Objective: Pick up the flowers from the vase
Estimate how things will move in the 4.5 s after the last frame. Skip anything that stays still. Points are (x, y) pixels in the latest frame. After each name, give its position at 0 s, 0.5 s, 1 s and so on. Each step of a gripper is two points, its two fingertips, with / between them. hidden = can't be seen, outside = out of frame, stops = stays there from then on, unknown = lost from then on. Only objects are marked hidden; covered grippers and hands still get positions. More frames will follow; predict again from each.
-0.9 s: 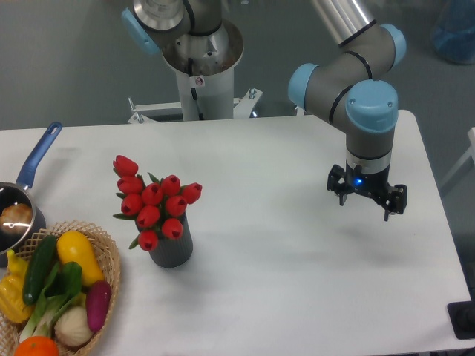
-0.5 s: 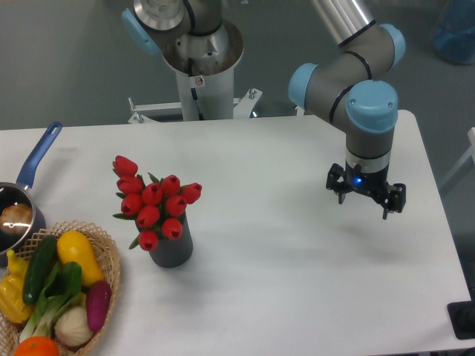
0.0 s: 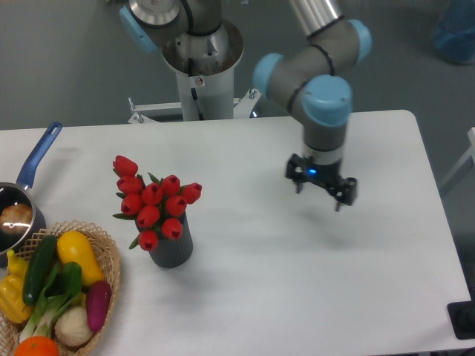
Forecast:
red tulip bouquet: (154, 202) (154, 202) (154, 203) (152, 205) (147, 199) (143, 193) (161, 182) (207, 164) (253, 146) (278, 136)
gripper: (333, 205)/(297, 189) (292, 201)/(257, 182) (242, 206)/(210, 184) (188, 222)/(153, 193) (179, 228)/(151, 201) (162, 211)/(162, 211) (157, 174)/(157, 174) (148, 150)/(148, 150) (202, 148)/(202, 148) (336, 154)/(336, 154)

